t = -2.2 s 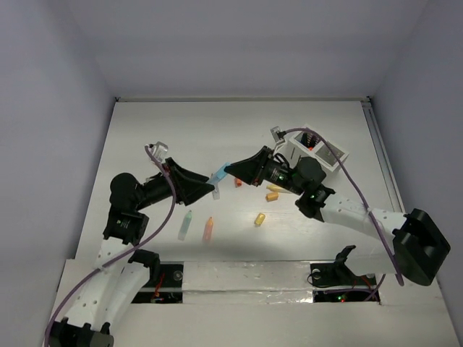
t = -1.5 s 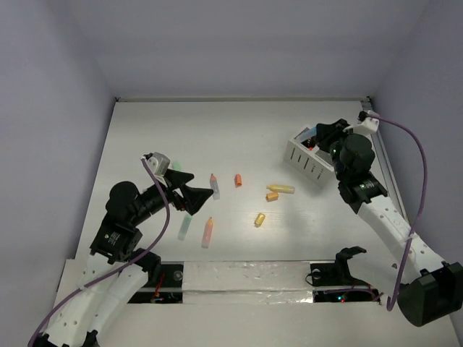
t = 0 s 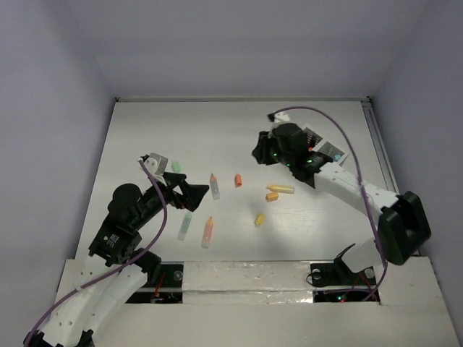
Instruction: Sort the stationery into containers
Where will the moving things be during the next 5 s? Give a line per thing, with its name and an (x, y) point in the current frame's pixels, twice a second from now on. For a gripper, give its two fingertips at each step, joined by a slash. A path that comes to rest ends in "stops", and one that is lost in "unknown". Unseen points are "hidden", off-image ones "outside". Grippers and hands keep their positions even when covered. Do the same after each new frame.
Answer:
grey highlighter with orange tip: (215, 187) (215, 187) (215, 187) (215, 187) (215, 185) (215, 173) (213, 160) (205, 164) (196, 171) stops
robot's left gripper: (186, 175)/(209, 185) (179, 172)/(202, 180) (178, 173)/(200, 179) (178, 173)/(200, 179) (179, 173)/(200, 179) (179, 173)/(199, 179) (183, 174)/(200, 180) (187, 175)/(201, 180) (190, 177)/(201, 181) (196, 179)/(198, 179) (197, 180)/(199, 181)
robot's right gripper: (254, 151)/(261, 150) (212, 180)/(224, 175) (207, 188)/(219, 182) (210, 189)/(222, 183) (212, 185)/(218, 182) (218, 177)/(223, 175) (210, 158)/(214, 155) (203, 160)/(206, 157) (192, 173)/(194, 170) stops

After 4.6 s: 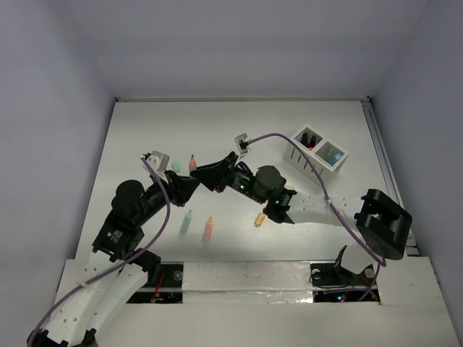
grey highlighter with orange tip: (193, 172) (196, 173) (197, 172) (201, 175) (205, 177) (209, 180) stops
robot's left gripper: (195, 178)/(198, 179) (198, 180)/(200, 181) (200, 179)/(202, 181) (202, 179)/(204, 181) (208, 183)/(210, 185) (212, 189)/(213, 191) stops
robot's right gripper: (190, 172)/(193, 170) (194, 173)/(196, 171) (195, 176)/(202, 170) (211, 177)/(221, 167) (253, 179)/(259, 178) (272, 186)/(285, 188) (270, 193)/(284, 195) (265, 197)/(280, 199) (260, 192)/(273, 193) stops

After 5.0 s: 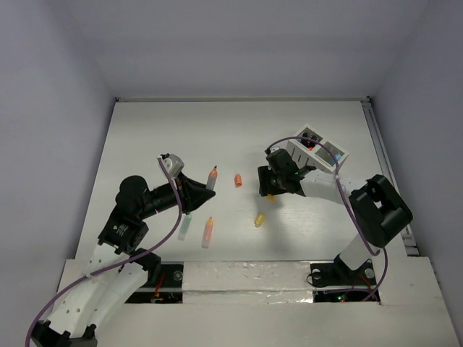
grey highlighter with orange tip: (211, 181) (211, 181) (211, 181) (210, 179) (206, 176) (201, 174) (199, 173) (197, 173) (196, 175) (198, 177) (201, 180)
yellow-orange cap: (271, 196) (271, 196) (271, 196) (221, 133) (213, 138) (204, 144) (200, 151) (198, 155) (197, 160) (201, 163) (205, 165)
robot's left gripper: (213, 189)/(215, 191) (213, 189)/(215, 191) (213, 189)/(215, 191) (212, 185)/(214, 187) (209, 184)/(211, 185) (203, 181)/(205, 182) (201, 180)/(203, 181) (198, 180)/(201, 181) (197, 181)/(200, 182) (197, 184)/(199, 185) (203, 187)/(206, 188)
robot's right gripper: (260, 192)/(273, 190) (263, 195)/(274, 192) (264, 193)/(270, 192) (233, 135)/(237, 134) (206, 137)/(210, 136) (200, 142)/(205, 141) (196, 149)/(200, 148) (192, 156)/(196, 154) (190, 160)/(194, 158) (191, 165)/(196, 163) (201, 169)/(205, 168)

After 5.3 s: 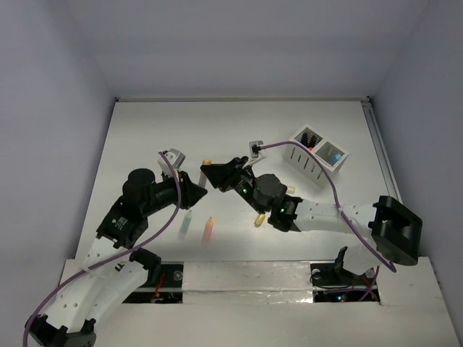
grey highlighter with orange tip: (202, 180) (207, 181) hidden (331, 151) (329, 155) hidden hidden hidden hidden hidden hidden
yellow-orange cap: (206, 166) (218, 164) (306, 121) hidden (329, 153) hidden (332, 162) stops
pink-orange highlighter: (208, 232) (208, 232) (208, 232) (208, 232) (208, 232) (208, 232) (208, 232) (208, 231) (210, 230) (216, 221) (226, 179)
robot's left gripper: (203, 187)/(205, 188) (201, 178)/(208, 182) (190, 171)/(211, 184) (191, 175)/(212, 189) (190, 174)/(211, 188) (186, 173)/(208, 184) (167, 169)/(193, 176) (163, 169)/(190, 174) (162, 169)/(188, 175) (163, 169)/(189, 175) (181, 171)/(203, 179)
robot's right gripper: (200, 170)/(204, 169) (212, 163)/(217, 162) (302, 118)/(308, 121) (346, 125)/(351, 128) (335, 130)/(349, 137) (283, 147)/(299, 149) (215, 221)/(232, 211) (198, 234)/(210, 227) (200, 230)/(212, 223) (210, 224)/(214, 222) (221, 169)/(226, 168)

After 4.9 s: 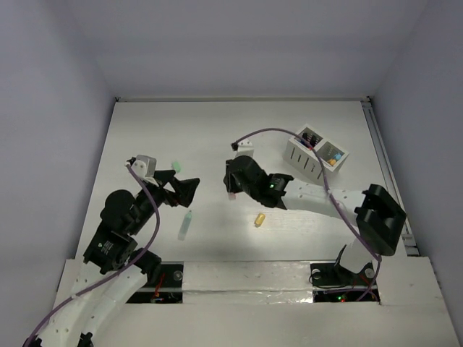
pink-orange highlighter: (231, 184) (206, 158) (193, 164) (190, 169) (188, 169) (187, 169) (186, 169) (186, 169) (187, 170) (195, 171) (211, 172)
red-orange cap: hidden (238, 180) (238, 180) hidden (238, 180) (238, 180) (238, 180) (239, 179) (241, 180) (232, 139) (221, 139)
robot's left gripper: (176, 171)/(198, 178) (190, 174)/(206, 181) (191, 174)/(205, 180) (195, 175)/(198, 176) (193, 175)/(196, 176) (192, 174)/(194, 175) (191, 174)/(193, 175) (191, 175)/(194, 176) (192, 175)/(194, 176) (201, 177)/(203, 178) (217, 179)/(219, 180)
robot's right gripper: (225, 180)/(230, 179) (203, 150)/(208, 149) (189, 157)/(194, 155) (185, 164)/(189, 162) (197, 165)/(210, 160) (229, 166)/(244, 163) (227, 171)/(239, 165) (235, 179)/(244, 174) (239, 177)/(243, 175) (227, 134)/(231, 133) (219, 132)/(219, 131)

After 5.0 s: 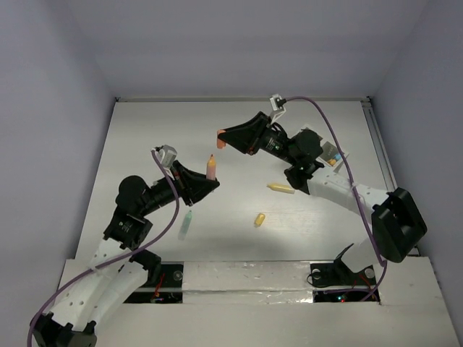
red-orange cap: (221, 139) (218, 144) (217, 146) (214, 145) (215, 147) (215, 147) (215, 148) (215, 149) (214, 151) (216, 154) (218, 158)
robot's right gripper: (219, 132)/(219, 131) (215, 139)/(214, 138) (215, 140)/(214, 139) (212, 139)/(211, 139) (213, 141)/(211, 140) (213, 141)/(211, 140) (214, 141)/(212, 141) (214, 143)/(213, 143) (211, 148)/(210, 147) (213, 151)/(211, 150) (218, 158)/(216, 156)

